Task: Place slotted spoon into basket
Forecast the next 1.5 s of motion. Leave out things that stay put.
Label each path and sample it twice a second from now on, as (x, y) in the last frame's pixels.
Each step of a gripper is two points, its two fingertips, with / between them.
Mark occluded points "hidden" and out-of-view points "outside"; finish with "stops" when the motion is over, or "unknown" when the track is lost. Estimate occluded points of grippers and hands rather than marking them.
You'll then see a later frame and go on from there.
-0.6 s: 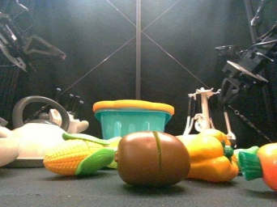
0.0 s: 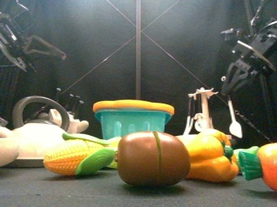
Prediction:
white slotted spoon: (232, 113) (195, 63) hidden hidden
right gripper: (223, 94)/(228, 95) (193, 42)/(196, 45) (174, 52)/(179, 56) (155, 62)/(162, 66)

